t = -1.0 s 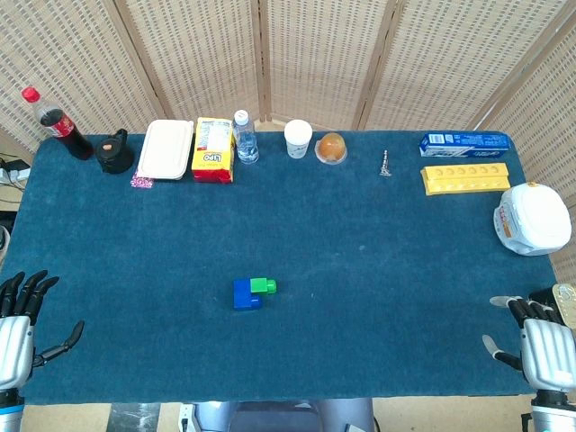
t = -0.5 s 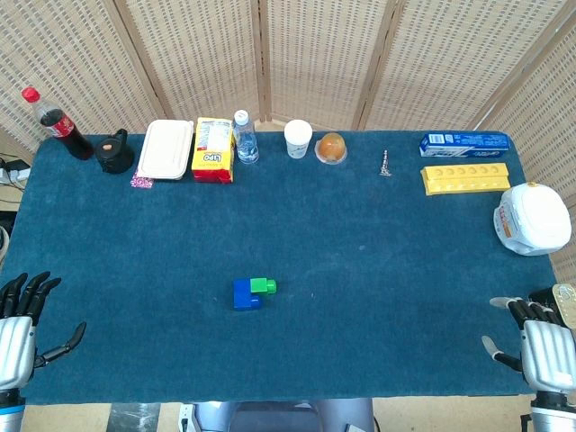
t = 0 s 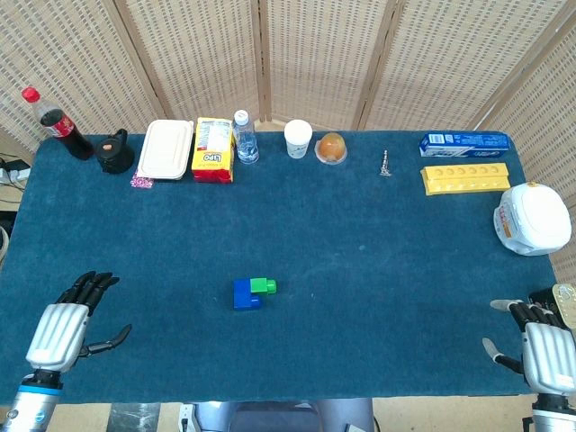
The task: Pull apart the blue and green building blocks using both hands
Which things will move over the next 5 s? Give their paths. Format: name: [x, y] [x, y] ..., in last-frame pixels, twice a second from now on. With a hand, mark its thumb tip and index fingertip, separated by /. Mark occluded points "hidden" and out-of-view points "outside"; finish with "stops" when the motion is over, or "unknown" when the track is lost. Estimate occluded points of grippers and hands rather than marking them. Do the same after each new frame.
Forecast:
blue building block: [246, 295] [246, 295] [246, 295] [246, 295] [246, 293] [246, 290] [259, 285] [295, 294] [322, 299] [341, 306] [348, 306]
green building block: [263, 285] [263, 285] [263, 285] [263, 285] [263, 284] [263, 282] [280, 279] [318, 291] [345, 297] [364, 304] [371, 303]
left robot hand: [131, 326]/[119, 279] [180, 323]/[178, 276] [223, 316]/[225, 273] [247, 313]/[249, 272] [246, 309]/[248, 273] [244, 307]/[246, 270] [257, 301]/[264, 266] [290, 310]/[302, 272] [316, 313]/[331, 276] [333, 321]/[350, 283] [340, 321]/[357, 282]
right robot hand: [484, 339]/[491, 303] [482, 340]/[490, 303] [488, 341]/[496, 305] [495, 342]/[505, 306] [500, 343]/[511, 306] [502, 343]/[513, 307] [474, 337]/[481, 300] [419, 321]/[420, 284] [394, 320]/[392, 286] [388, 315]/[386, 283] [383, 314]/[382, 282]

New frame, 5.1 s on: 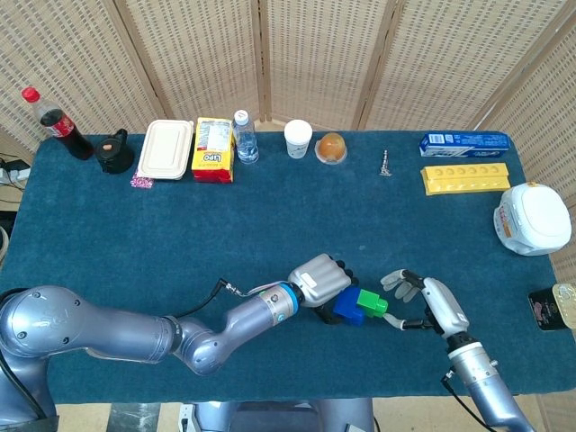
blue building block: [349, 306] [354, 303] [354, 301] [352, 300] [338, 297] [307, 284] [285, 279] [282, 285] [278, 293] stops
green building block: [372, 303] [377, 301] [377, 298] [378, 294] [382, 295] [381, 301] [370, 307] [356, 309] stops
left robot hand: [341, 320]/[358, 282] [347, 318]/[362, 279] [347, 316]/[361, 278] [344, 316]/[358, 277] [330, 313]/[345, 274] [300, 300]/[313, 262] [279, 295]/[289, 257] [277, 301]/[286, 263] [271, 300]/[283, 255] [236, 289]/[243, 235] [160, 290]/[145, 234]
right robot hand: [383, 314]/[382, 282] [378, 312]/[378, 283] [377, 308]/[380, 286] [379, 304]/[385, 284] [385, 303]/[390, 284] [384, 309]/[388, 290] [384, 311]/[382, 279] [401, 304]/[401, 266] [404, 305]/[404, 267] [418, 304]/[420, 268] [442, 309]/[444, 277]

